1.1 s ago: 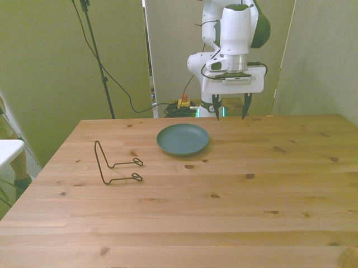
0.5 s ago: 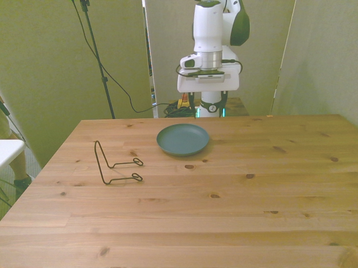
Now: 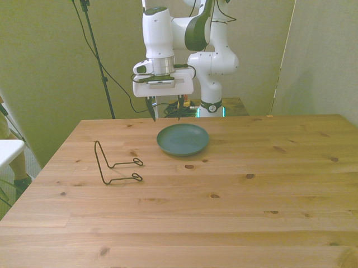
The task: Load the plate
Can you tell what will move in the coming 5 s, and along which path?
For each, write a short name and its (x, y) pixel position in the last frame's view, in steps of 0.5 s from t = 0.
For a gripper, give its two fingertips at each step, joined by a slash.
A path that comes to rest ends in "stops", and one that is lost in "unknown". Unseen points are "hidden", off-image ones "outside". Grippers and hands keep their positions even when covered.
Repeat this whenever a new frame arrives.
teal round plate: (183, 140) (183, 140) (183, 140) (183, 140) (183, 140) (184, 138) (174, 116) (151, 89) (114, 93) (103, 103) (116, 112)
robot gripper: (155, 121)/(179, 120) (152, 136)/(174, 132) (154, 142)/(175, 134) (157, 144)/(174, 136) (157, 142)/(168, 137) (159, 140)/(164, 139) (148, 114)/(150, 113) (124, 77)/(127, 76) (91, 69)/(95, 70) (86, 73)/(89, 75) (103, 83)/(106, 86)

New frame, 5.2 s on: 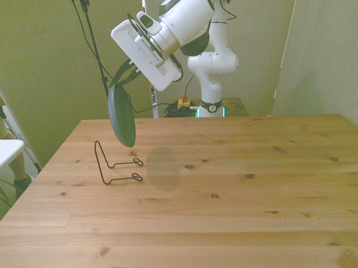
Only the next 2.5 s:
teal round plate: (121, 116) (112, 126) (109, 138) (110, 146) (106, 149) (111, 151)
robot gripper: (110, 87)/(112, 90) (98, 97)/(102, 99) (95, 109)/(99, 111) (96, 118)/(99, 119) (91, 121)/(96, 122) (87, 112)/(103, 123)

